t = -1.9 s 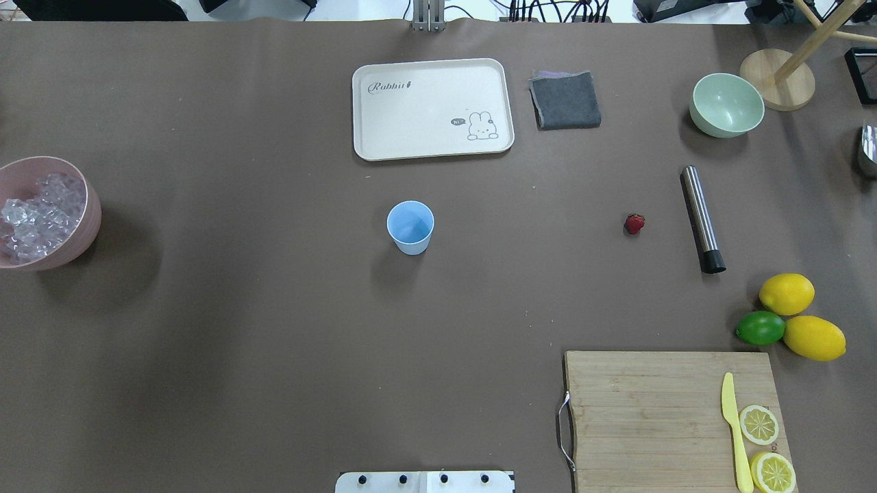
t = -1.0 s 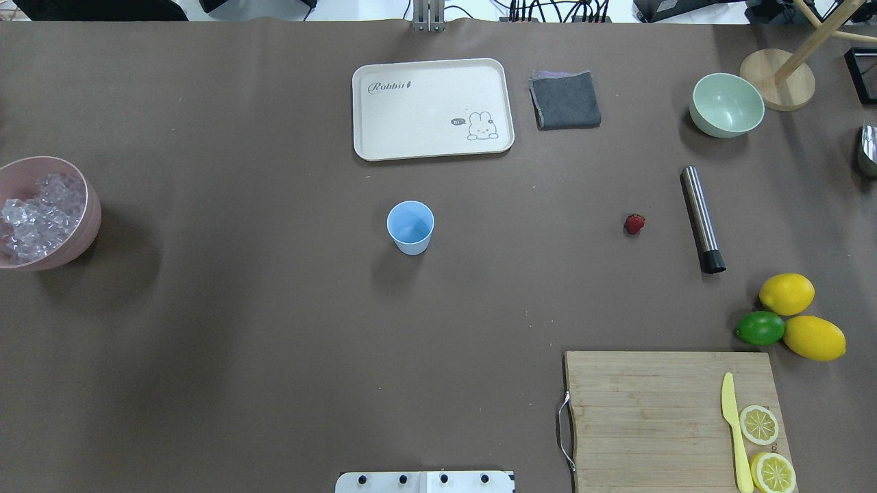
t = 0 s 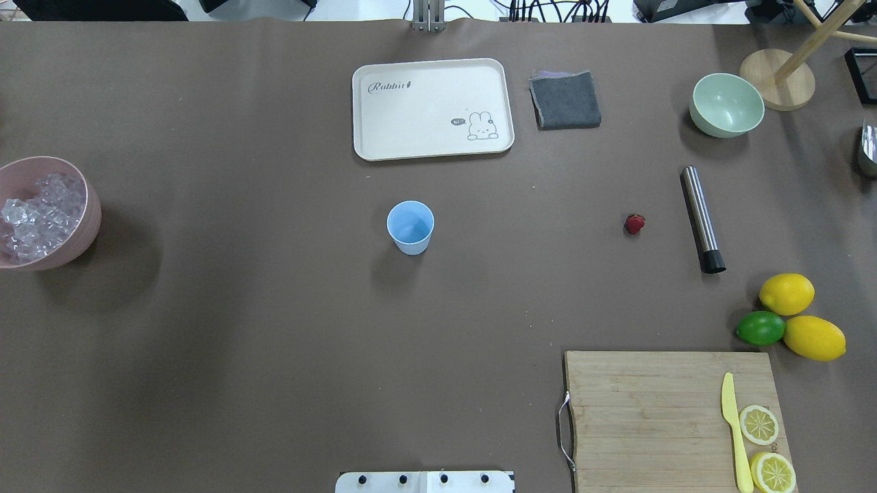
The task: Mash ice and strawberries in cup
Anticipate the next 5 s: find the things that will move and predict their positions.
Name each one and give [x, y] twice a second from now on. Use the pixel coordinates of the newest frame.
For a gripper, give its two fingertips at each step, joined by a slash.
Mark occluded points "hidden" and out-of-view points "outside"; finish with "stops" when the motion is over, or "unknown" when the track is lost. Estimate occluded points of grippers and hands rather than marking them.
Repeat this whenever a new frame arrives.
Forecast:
robot's left gripper: outside outside outside outside outside outside outside outside outside/[1, 194] outside/[13, 204] outside/[25, 206]

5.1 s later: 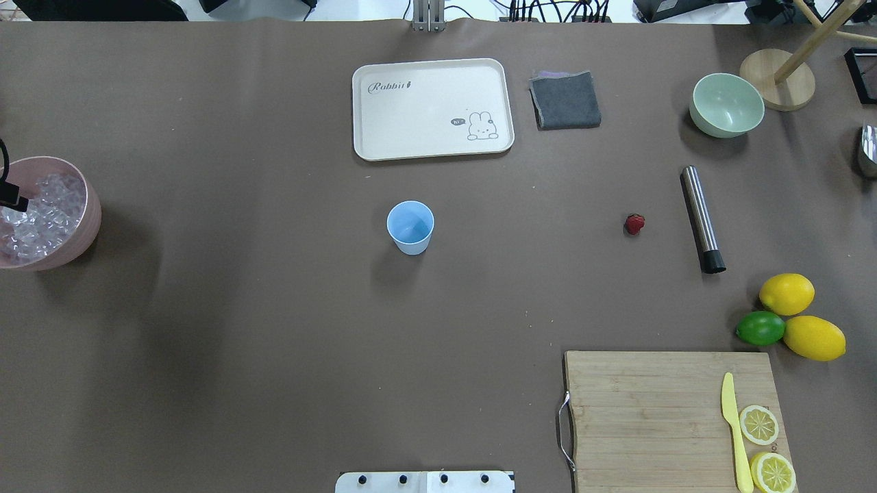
clear ice cube: [15, 212] [15, 212] [15, 212] [15, 212] [15, 212] [15, 212] [16, 212] [46, 171] [78, 126] [165, 123] [321, 173]
robot's left gripper: outside/[26, 207] outside/[35, 211] outside/[33, 212] outside/[32, 211] outside/[33, 210] [10, 210]/[31, 211] [15, 208]/[28, 209] outside/[3, 177] [8, 119]/[21, 118] [172, 105]/[184, 101] [328, 166]/[340, 161]

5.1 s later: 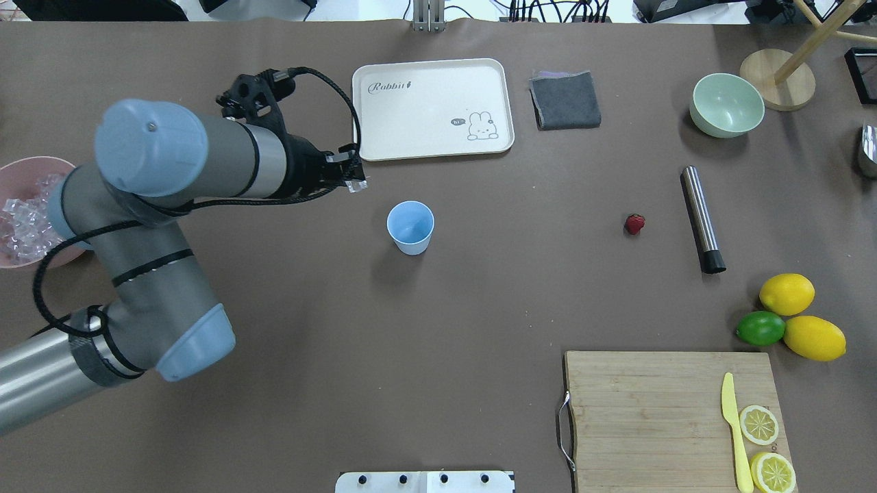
clear ice cube: [355, 183] [389, 202] [402, 209] [411, 213] [410, 233] stops
robot's left gripper: [348, 176]/[360, 172] [382, 198]/[394, 195] [398, 205]/[410, 202] [397, 206]/[414, 202] [374, 205]/[423, 192] [280, 169]/[334, 156] [143, 164]/[205, 153] [19, 158]/[81, 156] outside outside outside

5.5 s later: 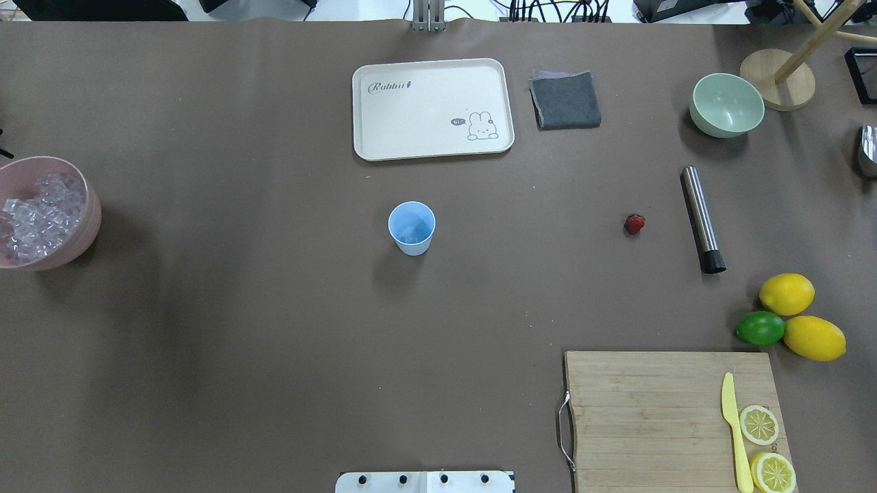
clear ice cube: [16, 207] [16, 207] [16, 207] [18, 203] [21, 194] [77, 170] [140, 142] [224, 128] [389, 207] [416, 223] [420, 221]
robot's left gripper: outside/[9, 156] outside/[20, 172] outside/[34, 184] [13, 213]/[35, 189] [24, 202]/[34, 191] [4, 153]/[13, 140] [111, 101]/[122, 90] [293, 151]/[306, 145] [390, 217]/[405, 216] [395, 226]/[409, 226] [406, 219]/[420, 219]

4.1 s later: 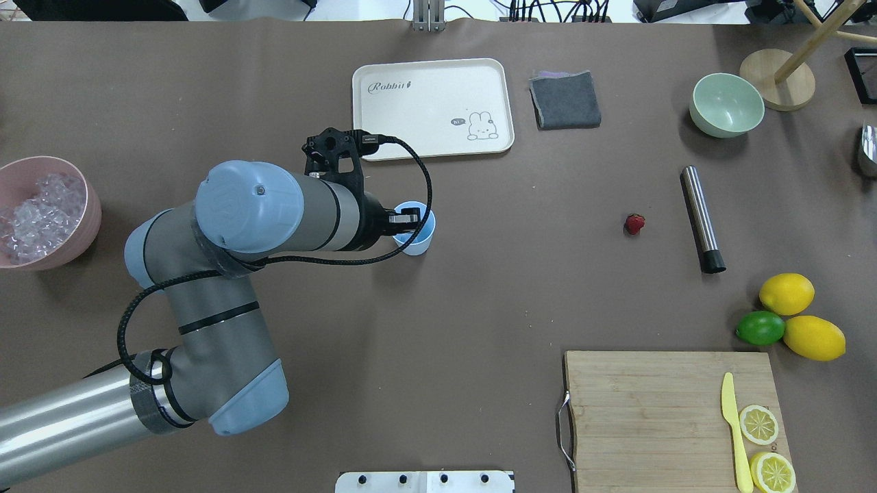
robot's left gripper: [396, 225]/[411, 224] [398, 224]/[412, 225] [406, 217]/[420, 217] [408, 214]/[422, 215] [392, 211]/[438, 212] [324, 174]/[377, 168] [158, 159]/[215, 153] outside/[52, 188] outside/[28, 205] outside/[33, 206] outside/[41, 211]

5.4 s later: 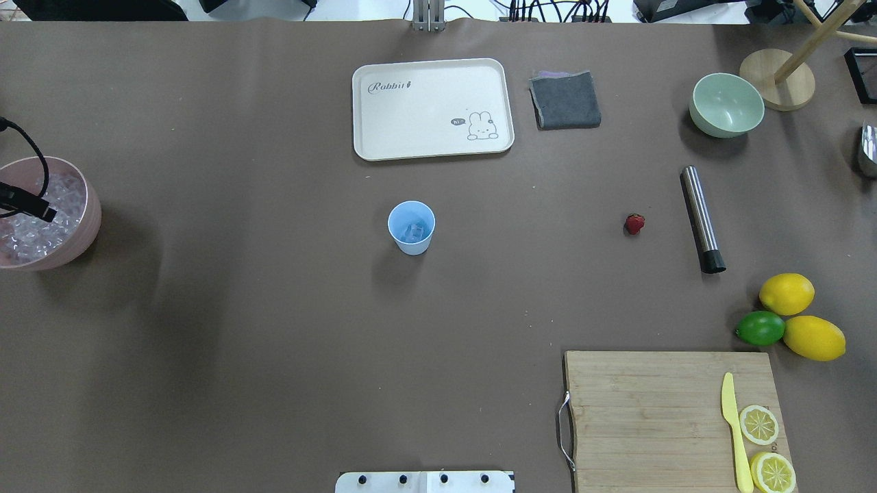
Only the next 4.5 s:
clear ice cube: [45, 220] [45, 220] [41, 219] [28, 216] [15, 213] hidden [142, 124] [279, 167] [362, 210] [408, 234]
robot's left gripper: [13, 204]/[53, 217] [16, 206]/[55, 220] [16, 208]/[53, 222] [25, 215]/[40, 221] outside/[13, 198] [3, 126]/[20, 130] [122, 110]/[139, 110] [301, 175]/[319, 175] [380, 220]/[398, 221] [396, 222]/[414, 223]

